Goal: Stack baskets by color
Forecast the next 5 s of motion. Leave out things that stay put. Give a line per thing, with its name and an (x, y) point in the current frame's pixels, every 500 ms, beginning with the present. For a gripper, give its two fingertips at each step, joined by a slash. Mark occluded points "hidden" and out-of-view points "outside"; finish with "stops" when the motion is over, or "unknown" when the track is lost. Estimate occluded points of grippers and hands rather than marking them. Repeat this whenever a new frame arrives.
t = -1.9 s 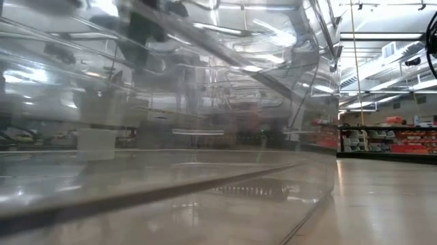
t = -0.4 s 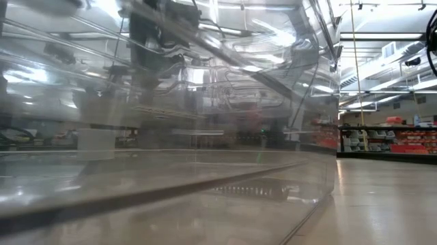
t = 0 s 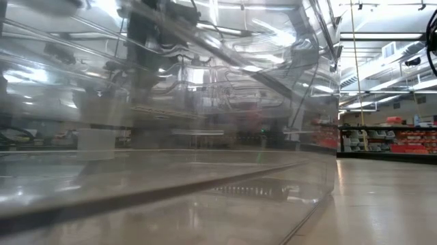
dark gray basket: (163, 138) (163, 138) (163, 137) (187, 128) (211, 119) (235, 113) (251, 122) (258, 131) (259, 135) stops
robot's left gripper: (143, 111)/(142, 111) (143, 111)/(140, 111) (149, 110)/(146, 111) (173, 106)/(173, 107) (199, 87)/(200, 87) (244, 89)/(247, 88) (265, 101)/(272, 101) (299, 106)/(306, 108) (294, 121)/(300, 123) (294, 115)/(299, 116) (289, 120)/(293, 122)

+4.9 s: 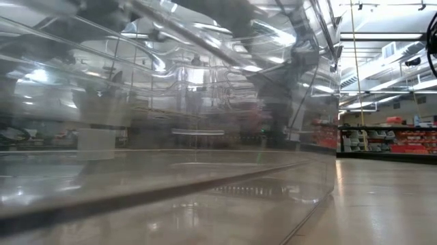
dark gray basket: (259, 135) (259, 135) (259, 135) (259, 132) (252, 117) (227, 108) (190, 122) (156, 136) (154, 138) stops
robot's left gripper: (290, 120)/(294, 122) (283, 122)/(286, 125) (280, 133)/(282, 135) (282, 137)/(283, 137) (288, 92)/(288, 92) (239, 69)/(239, 69) (195, 73)/(195, 73) (154, 82)/(154, 82) (150, 102)/(150, 102) (148, 104)/(147, 104) (152, 99)/(153, 98)

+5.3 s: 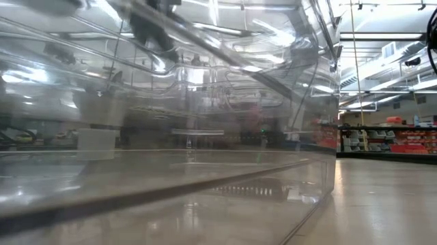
robot's left gripper: (178, 62)/(179, 59) (189, 67)/(190, 65) (183, 36)/(183, 32) (156, 34)/(156, 29) (133, 35)/(131, 29) (123, 31)/(120, 23) (114, 22)/(107, 14) stops
robot's right gripper: outside outside outside (282, 23)/(282, 27) (273, 38)/(272, 42) (275, 36)/(275, 40) (270, 42)/(270, 46) (264, 77)/(264, 80) (267, 115)/(269, 116) (270, 129)/(273, 130) (271, 137)/(274, 137)

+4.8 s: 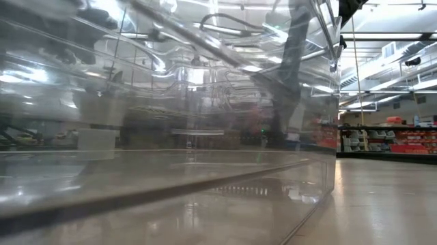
robot's right gripper: (270, 136)/(273, 136) (271, 137)/(274, 137) (273, 140)/(277, 140) (274, 141)/(277, 141) (276, 152)/(279, 152) (276, 152)/(278, 151) (279, 149)/(279, 149) (282, 147)/(282, 147) stops

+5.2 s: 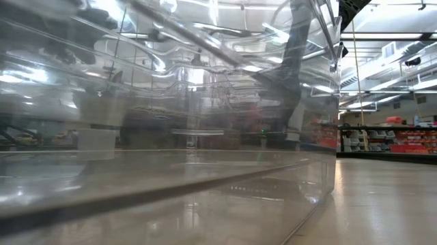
dark slotted basket: (258, 136) (258, 135) (258, 131) (256, 122) (252, 107) (246, 102) (212, 116) (193, 122) (175, 128) (157, 135) (156, 135)
robot's right gripper: (284, 148)/(284, 148) (292, 146)/(292, 146) (292, 140)/(292, 140) (294, 130)/(294, 130) (281, 92)/(281, 92) (257, 98)/(257, 98) (236, 108)/(236, 108) (254, 124)/(254, 124) (264, 124)/(263, 124) (244, 111)/(246, 111) (245, 121)/(253, 122)

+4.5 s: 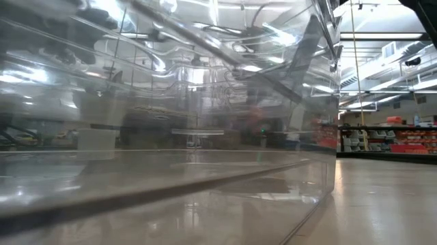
robot's right gripper: (244, 111)/(246, 111) (245, 121)/(253, 122) (243, 128)/(253, 131) (246, 137)/(256, 140) (226, 96)/(235, 103) (212, 25)/(218, 32) outside (227, 21)/(232, 29) (214, 97)/(219, 101) (230, 125)/(233, 128) (236, 132)/(239, 135)

